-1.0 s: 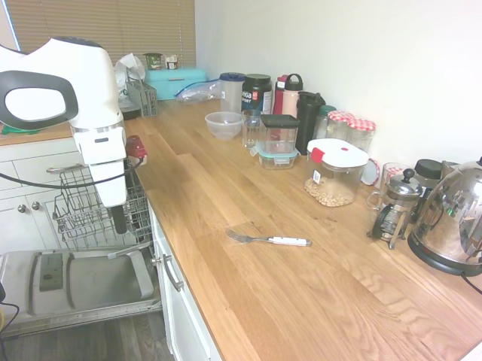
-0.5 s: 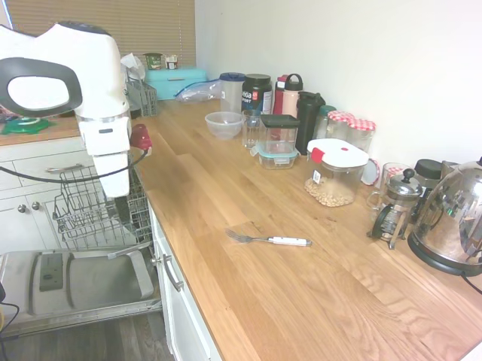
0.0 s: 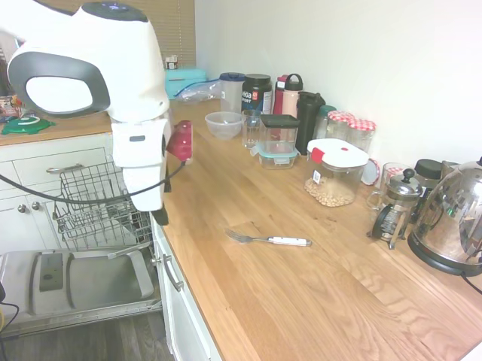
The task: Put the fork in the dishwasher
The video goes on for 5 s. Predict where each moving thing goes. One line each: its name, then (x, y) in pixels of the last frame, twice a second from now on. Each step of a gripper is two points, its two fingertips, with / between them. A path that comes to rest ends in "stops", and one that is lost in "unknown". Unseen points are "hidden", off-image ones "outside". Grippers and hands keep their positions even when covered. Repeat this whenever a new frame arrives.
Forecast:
white-handled fork: (269, 239) (269, 239) (269, 239) (269, 239) (269, 239) (269, 239) (270, 239) (272, 240) (275, 236) (254, 201) (191, 148)
robot gripper: (163, 223)/(168, 190) (207, 217)/(210, 185) (242, 223)/(240, 192) (252, 242)/(250, 209) (266, 246)/(263, 213) (272, 248)/(269, 219) (274, 245)/(272, 231) (276, 245)/(276, 238) (280, 241)/(280, 234) (260, 205)/(259, 199) (198, 149)/(197, 144)

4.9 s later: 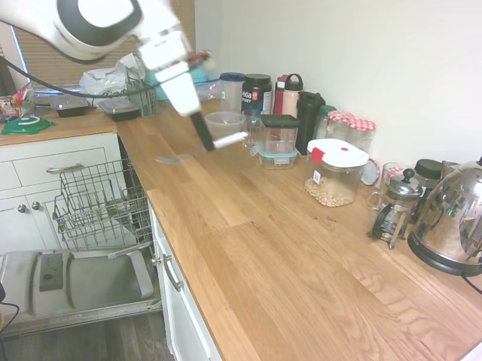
white-handled fork: (203, 148) (157, 146) (111, 144) (111, 150) (109, 154) (96, 165) (114, 180) (118, 185) (116, 191) (116, 196) (117, 205)
robot gripper: (210, 150)/(209, 144) (164, 146)/(165, 142) (118, 143)/(120, 140) (114, 150)/(116, 147) (109, 155)/(112, 153) (97, 166)/(101, 163) (116, 180)/(120, 178) (121, 185)/(125, 182) (120, 191)/(123, 189) (119, 195)/(123, 193) (117, 196)/(125, 193)

